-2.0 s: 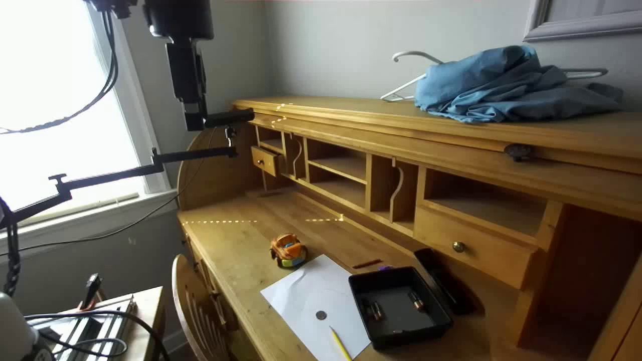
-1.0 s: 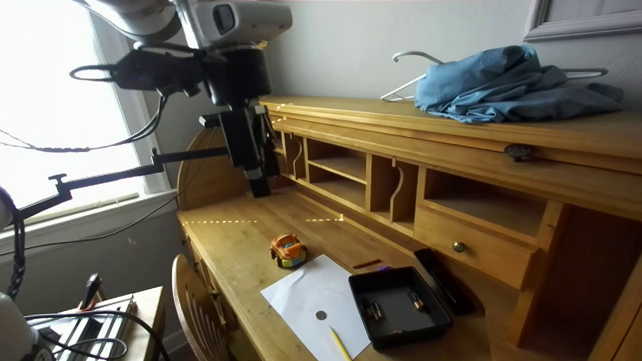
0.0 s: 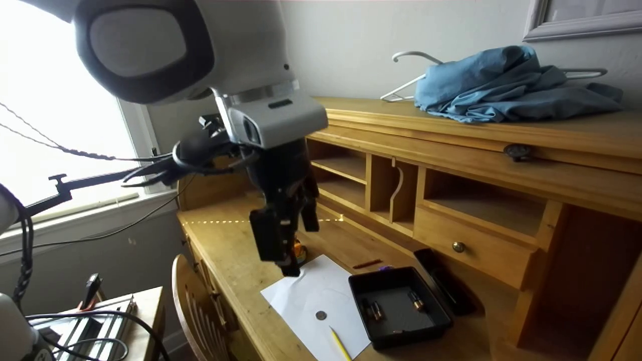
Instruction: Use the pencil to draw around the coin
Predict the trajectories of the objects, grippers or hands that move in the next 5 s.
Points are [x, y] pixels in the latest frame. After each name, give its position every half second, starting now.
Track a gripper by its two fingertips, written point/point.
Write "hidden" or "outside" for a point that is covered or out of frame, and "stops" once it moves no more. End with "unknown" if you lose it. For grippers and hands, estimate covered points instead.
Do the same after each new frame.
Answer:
gripper: [294, 273]/[313, 233] [321, 326]/[342, 278] [328, 336]/[347, 288] outside/[342, 319] outside/[354, 343] outside/[369, 346] outside/[383, 355] outside outside outside outside

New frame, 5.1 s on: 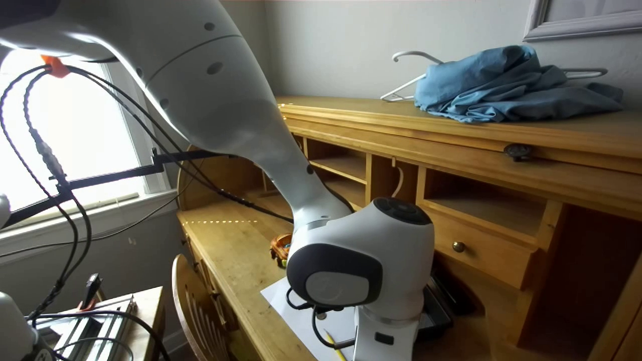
yellow pencil: [338, 351] [341, 342] [343, 333] [341, 329] [347, 335] [352, 343] [351, 334] stops
gripper: outside outside outside outside outside outside [379, 358]/[383, 356] [377, 349]/[381, 347] stops

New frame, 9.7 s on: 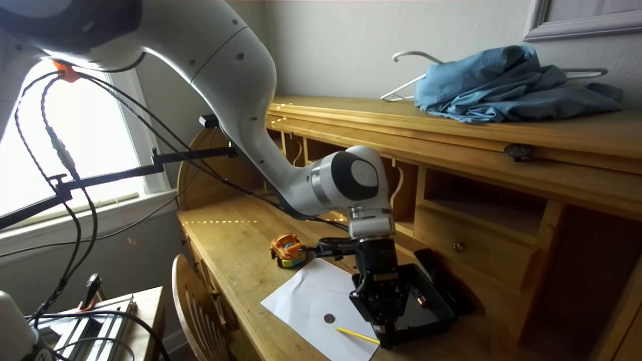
yellow pencil: [357, 335] [356, 333] [354, 332] [352, 330] [351, 328] [349, 327] [348, 325] [347, 324] [346, 323] [350, 320] [349, 318]
gripper: [388, 347]/[392, 346] [387, 343]/[390, 342] [387, 341]/[390, 339] [384, 338]/[387, 336] [383, 335]/[386, 334] [382, 332]/[385, 331] [382, 329]/[384, 328] [379, 327]/[381, 326] [379, 326]/[381, 325] [382, 321]/[385, 320] [381, 318]/[384, 317]

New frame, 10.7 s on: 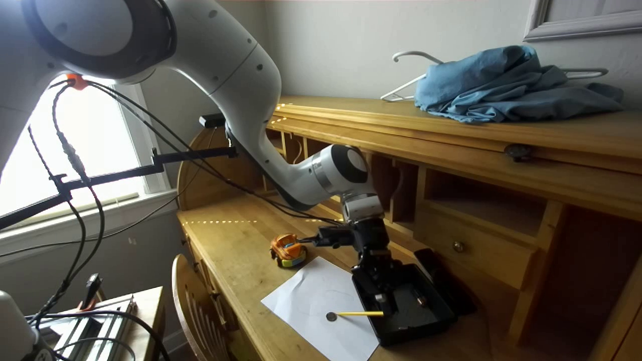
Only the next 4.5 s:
yellow pencil: [359, 314] [361, 315] [362, 316] [363, 317] [362, 318] [361, 320] [360, 321] [353, 326] [328, 340] [303, 354]
gripper: [391, 313]/[394, 313] [393, 316]/[396, 315] [395, 317]/[398, 316] [395, 317]/[398, 317] [395, 318]/[397, 317] [393, 319]/[396, 319] [392, 320]/[395, 319] [394, 320]/[397, 319] [388, 319]/[400, 317] [379, 315]/[408, 310]

